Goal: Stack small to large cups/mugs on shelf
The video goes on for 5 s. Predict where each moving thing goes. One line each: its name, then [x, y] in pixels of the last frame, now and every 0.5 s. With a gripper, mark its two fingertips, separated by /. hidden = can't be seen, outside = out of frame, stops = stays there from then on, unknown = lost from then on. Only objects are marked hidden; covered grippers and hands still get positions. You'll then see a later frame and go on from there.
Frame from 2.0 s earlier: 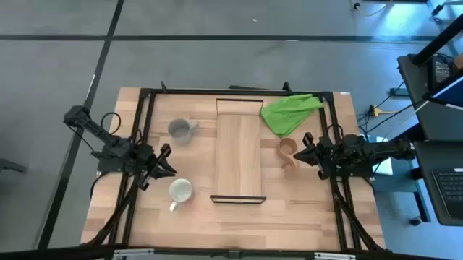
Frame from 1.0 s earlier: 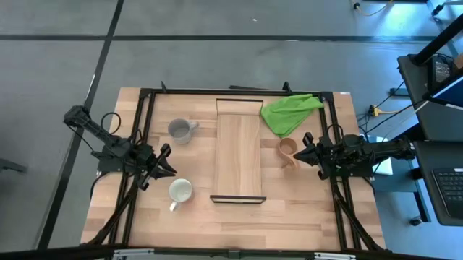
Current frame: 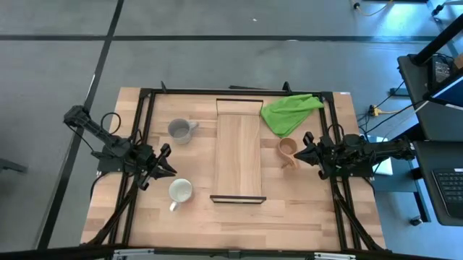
robot's left gripper: [177, 174]/[175, 176] [177, 174]/[175, 176] [176, 174]/[175, 176] [176, 174]/[175, 176] [177, 174]/[175, 176] [147, 143]/[145, 144] [136, 132]/[134, 133] [137, 127]/[134, 128] [160, 138]/[160, 140] [160, 162]/[160, 164] [170, 166]/[173, 171]
robot's right gripper: [296, 156]/[296, 156] [323, 126]/[323, 126] stops

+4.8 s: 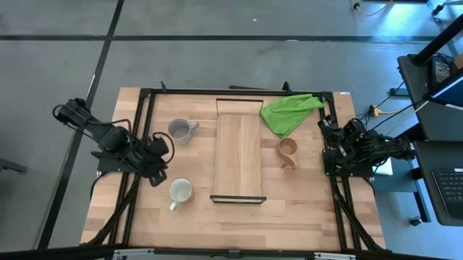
red and white mug: [181, 192] [181, 192] [181, 192] [181, 192] [181, 192] [181, 192] [181, 192] [184, 188] [196, 175] [209, 161] [220, 153]
robot's left gripper: [166, 164]/[168, 168] [172, 169]/[176, 174] [175, 171]/[178, 176] [175, 174]/[177, 180] [174, 178]/[176, 183] [176, 176]/[179, 182] [177, 177]/[179, 182] [181, 176]/[182, 177] [188, 163]/[188, 164] [202, 140]/[202, 140] [225, 138]/[225, 139]

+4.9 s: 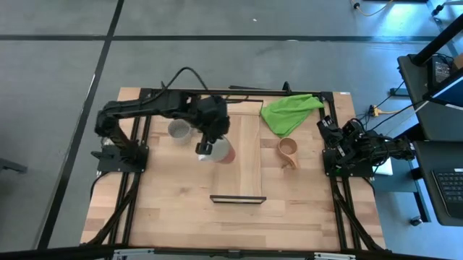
red and white mug: [219, 150] [224, 165] [229, 166] [235, 145] [239, 126] [239, 117] [237, 118] [236, 120] stops
robot's left gripper: [222, 137]/[222, 138] [229, 150]/[229, 151] [235, 162]/[235, 163] [239, 146]/[238, 146] [248, 113]/[248, 114] [242, 103]/[242, 103] [238, 107]/[238, 107] [239, 108]/[239, 108] [237, 109]/[237, 110] [240, 110]/[240, 111] [243, 107]/[243, 109]

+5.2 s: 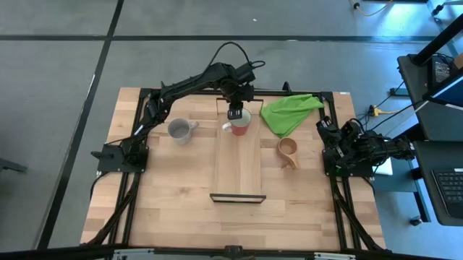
robot's left gripper: [241, 108]/[241, 111] [239, 104]/[239, 106] [230, 122]/[230, 123] [224, 130]/[224, 130] [217, 144]/[217, 144] [221, 132]/[221, 132] [222, 135]/[222, 135] [222, 139]/[222, 139] [222, 139]/[222, 139] [224, 134]/[224, 134] [224, 129]/[224, 129]
robot's right gripper: [319, 128]/[319, 128] [319, 128]/[319, 128] [318, 129]/[318, 129] [316, 130]/[316, 129] [316, 130]/[316, 130] [316, 130]/[316, 130] [318, 129]/[318, 129] [302, 117]/[302, 117] [283, 108]/[283, 108] [274, 118]/[274, 118] [274, 117]/[274, 117]

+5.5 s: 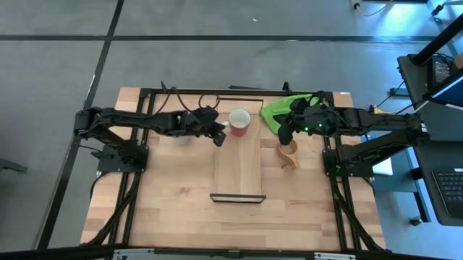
robot's left gripper: [225, 127]/[225, 127] [221, 128]/[221, 128] [222, 127]/[222, 127] [222, 124]/[222, 124] [201, 119]/[201, 119] [197, 124]/[199, 126] [178, 121]/[181, 126] [169, 111]/[174, 116] [169, 111]/[170, 112] [189, 115]/[189, 115] [196, 125]/[196, 125]
robot's right gripper: [274, 117]/[274, 117] [273, 117]/[273, 117] [273, 117]/[273, 117] [273, 117]/[273, 117] [266, 121]/[266, 121] [265, 120]/[265, 120] [264, 124]/[264, 124] [261, 126]/[261, 126] [259, 130]/[259, 130] stops

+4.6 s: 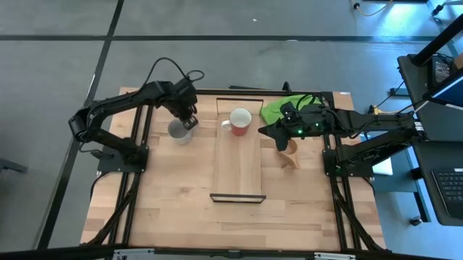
gray mug: [181, 131] [181, 131] [181, 131] [181, 131] [181, 132] [182, 139] [184, 143] [189, 149] [195, 154] stops
robot's left gripper: [191, 118]/[191, 118] [196, 127]/[196, 127] [198, 125]/[198, 125] [194, 118]/[194, 118] [179, 115]/[179, 115] [174, 130]/[174, 130] [177, 132]/[177, 132] [176, 144]/[176, 144] [180, 158]/[180, 158] [183, 140]/[183, 140] [196, 133]/[196, 133]

